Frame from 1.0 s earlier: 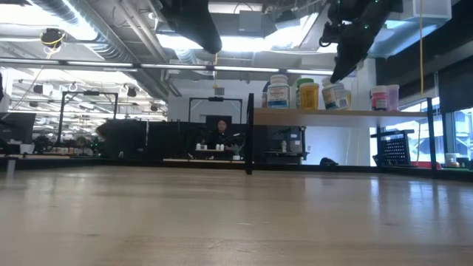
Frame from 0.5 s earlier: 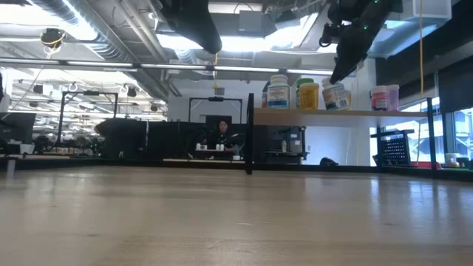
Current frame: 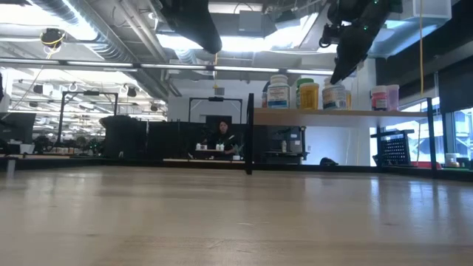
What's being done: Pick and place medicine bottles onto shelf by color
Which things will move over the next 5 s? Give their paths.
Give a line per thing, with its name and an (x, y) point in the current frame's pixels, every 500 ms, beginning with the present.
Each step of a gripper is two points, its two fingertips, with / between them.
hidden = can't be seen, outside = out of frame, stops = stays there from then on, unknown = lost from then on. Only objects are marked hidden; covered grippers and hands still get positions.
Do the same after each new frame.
robot's left gripper: (218, 52)/(221, 50) (218, 52)/(221, 50) (211, 39)/(214, 37) (166, 2)/(166, 1) outside outside outside (73, 12)/(73, 12) (70, 5)/(70, 5) (66, 5)/(66, 5) (65, 20)/(65, 20)
robot's right gripper: (329, 83)/(328, 86) (325, 68)/(326, 71) (344, 26)/(342, 31) outside outside (445, 5)/(445, 5) outside outside outside (398, 19)/(398, 19) (386, 54)/(386, 54)

